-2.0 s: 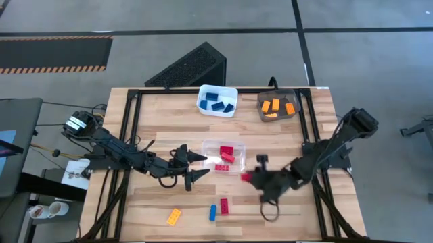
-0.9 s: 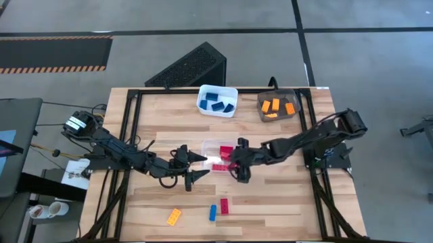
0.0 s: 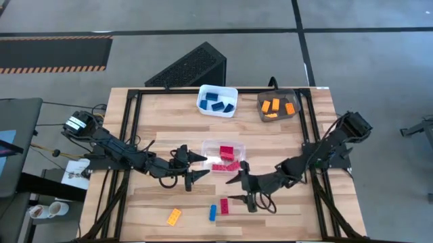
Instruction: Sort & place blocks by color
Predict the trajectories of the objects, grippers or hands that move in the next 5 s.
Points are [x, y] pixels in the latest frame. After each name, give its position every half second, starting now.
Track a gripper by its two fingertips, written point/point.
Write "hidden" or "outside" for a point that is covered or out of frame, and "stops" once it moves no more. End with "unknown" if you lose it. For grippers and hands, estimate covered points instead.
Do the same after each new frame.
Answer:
robot's right gripper: [227, 196]/[225, 182] [227, 195]/[226, 181] [227, 197]/[225, 183] [227, 198]/[225, 184] [215, 212]/[211, 198] [218, 215]/[214, 201] [224, 217]/[219, 205] [227, 219]/[222, 207] [231, 217]/[224, 206] [228, 215]/[222, 206] [232, 215]/[224, 207]

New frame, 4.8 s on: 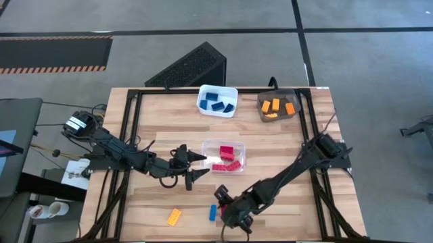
red block: [224, 207] hidden hidden hidden hidden hidden hidden hidden hidden [223, 161] [220, 161]
robot's right gripper: [227, 217]/[219, 208] [232, 213]/[223, 205] [229, 212]/[220, 207] [231, 211]/[221, 206] [231, 205]/[225, 201] [226, 206]/[222, 203] [225, 193]/[222, 189] [226, 183]/[224, 179] [228, 160]/[227, 155] [225, 162]/[224, 150] [228, 184]/[224, 169]

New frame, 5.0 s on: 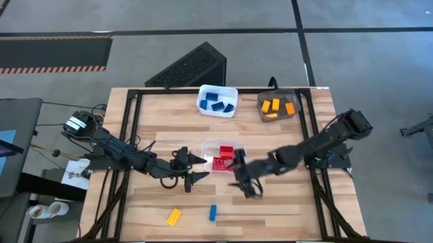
yellow block: [174, 217] [174, 217] [174, 217] [174, 217] [173, 216] [173, 214] [190, 193] [201, 164] [206, 145] [208, 133] [218, 121]
robot's left gripper: [207, 162]/[210, 172] [197, 191]/[198, 203] [179, 210]/[182, 220] [173, 213]/[179, 224] [168, 210]/[175, 221] [167, 207]/[172, 215] [185, 193]/[186, 198] [203, 167]/[204, 172] [208, 145]/[209, 150] [208, 133]/[209, 138] [219, 120]/[219, 125]
robot's right gripper: [228, 184]/[224, 169] [236, 199]/[234, 183] [236, 200]/[235, 183] [235, 196]/[234, 180] [235, 196]/[234, 179] [233, 190]/[233, 174] [229, 180]/[230, 164] [225, 165]/[226, 152] [220, 160]/[218, 151] [232, 139]/[232, 134] [241, 120]/[241, 116]

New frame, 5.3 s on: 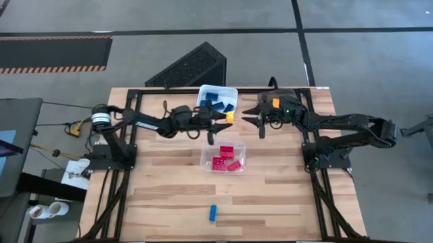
yellow block: [230, 117] [231, 120] [232, 124] [233, 128] [233, 129] [233, 128] [242, 118] [267, 102] [269, 101] [265, 104] [263, 105]
robot's left gripper: [231, 118]/[231, 123] [232, 120]/[233, 125] [233, 124]/[233, 129] [234, 129]/[234, 134] [234, 131]/[234, 135] [234, 130]/[235, 135] [230, 126]/[233, 136] stops
robot's right gripper: [241, 118]/[242, 112] [241, 123]/[241, 110] [240, 131]/[238, 115] [230, 136]/[229, 121] [228, 135]/[227, 124] [228, 133]/[227, 128] [234, 125]/[234, 120] [261, 98]/[265, 95] [264, 99]/[271, 96] [263, 99]/[271, 96] [253, 103]/[258, 97]

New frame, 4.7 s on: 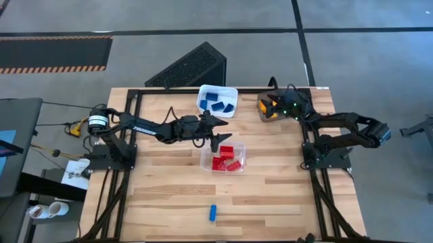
blue block: [212, 213] [212, 213] [212, 213] [212, 213] [212, 213] [212, 213] [212, 213] hidden hidden [218, 190] [216, 144]
robot's left gripper: [228, 123]/[232, 133] [227, 125]/[231, 135] [225, 123]/[228, 134] [226, 161]/[225, 174] [221, 189]/[214, 201] [215, 204]/[208, 211] [218, 207]/[208, 214] [220, 211]/[209, 217] [217, 206]/[212, 210] [215, 186]/[213, 188] [214, 129]/[214, 132]
robot's right gripper: [260, 100]/[267, 96] [249, 108]/[253, 100] [246, 123]/[247, 112] [245, 123]/[247, 112] [245, 130]/[245, 120] [243, 144]/[244, 133] [242, 151]/[244, 140] [242, 150]/[245, 139] [242, 150]/[245, 138] [242, 144]/[244, 133] [242, 141]/[245, 129]

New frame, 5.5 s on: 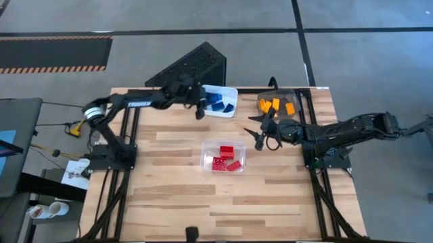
blue block: [215, 98] [221, 97] [225, 101] stops
robot's left gripper: [213, 99]/[214, 101] [215, 91]/[218, 98] [220, 92]/[221, 98] [203, 104]/[204, 104] [181, 115]/[181, 115] [177, 126]/[177, 126] [163, 133]/[163, 133] [167, 138]/[167, 138] stops
robot's right gripper: [243, 129]/[248, 118] [244, 128]/[249, 117] [251, 134]/[253, 121] [275, 124]/[275, 123] [273, 124]/[273, 124] [269, 128]/[269, 127] [267, 131]/[268, 129] stops

